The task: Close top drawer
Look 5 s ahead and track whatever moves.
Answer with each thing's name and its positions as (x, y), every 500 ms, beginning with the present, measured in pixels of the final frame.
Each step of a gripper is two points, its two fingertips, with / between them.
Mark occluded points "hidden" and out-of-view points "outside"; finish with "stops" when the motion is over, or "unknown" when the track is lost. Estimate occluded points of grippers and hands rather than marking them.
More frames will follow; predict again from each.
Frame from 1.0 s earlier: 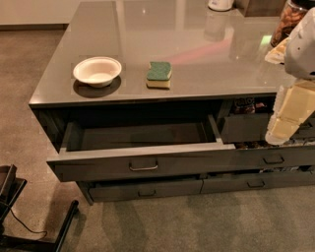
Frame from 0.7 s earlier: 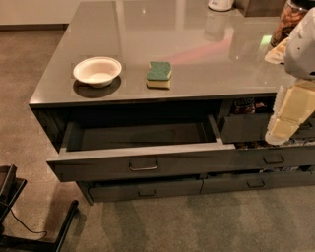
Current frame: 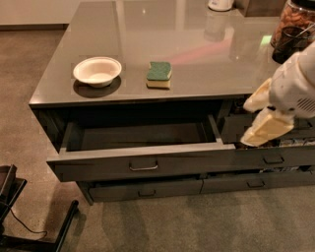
robot gripper: (245, 107)/(243, 142) (224, 141)/(225, 150) (212, 160)/(213, 164) (208, 163)/(209, 167) (196, 170)/(197, 175) (190, 169)/(191, 173) (188, 168)/(188, 172) (184, 166)/(184, 170) (179, 163)/(179, 167) (177, 159)/(177, 163) (176, 153)/(176, 157)

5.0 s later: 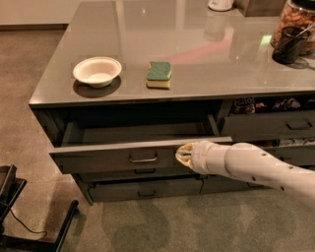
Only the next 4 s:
dark gray top drawer: (140, 145) (140, 141) (140, 137) (140, 134) stops
robot gripper: (176, 153)/(176, 157) (173, 146)/(172, 149) (169, 139)/(169, 142) (165, 136)/(165, 140) (166, 138)/(166, 142) (168, 143)/(167, 147) (170, 150)/(170, 155) (169, 150)/(169, 155) (171, 139)/(168, 167)

